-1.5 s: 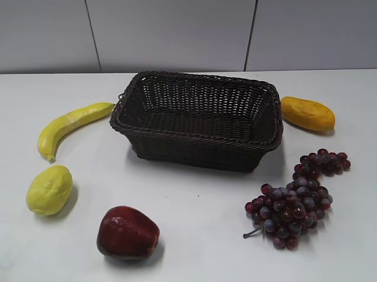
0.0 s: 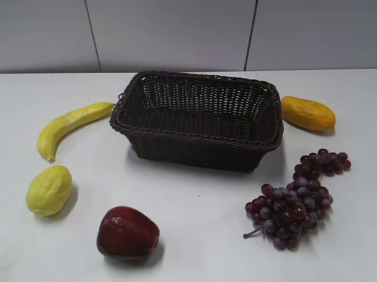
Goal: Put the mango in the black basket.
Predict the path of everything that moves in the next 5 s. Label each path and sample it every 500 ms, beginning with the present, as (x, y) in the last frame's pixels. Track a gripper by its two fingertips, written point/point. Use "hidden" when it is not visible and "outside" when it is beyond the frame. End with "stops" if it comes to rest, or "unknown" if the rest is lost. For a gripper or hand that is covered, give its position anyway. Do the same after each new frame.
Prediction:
orange mango: (308, 113) (308, 113) (308, 113) (307, 112) (312, 91) (321, 20) (257, 38) (217, 109) (214, 119) stops
black robot gripper: outside (344, 80)/(350, 72) (320, 104)/(329, 94) (299, 124)/(314, 108) (298, 107)/(316, 89) (300, 36)/(321, 18) (239, 55)/(259, 37) (211, 112)/(224, 96) (222, 74)/(228, 63) (250, 26)/(256, 18) outside

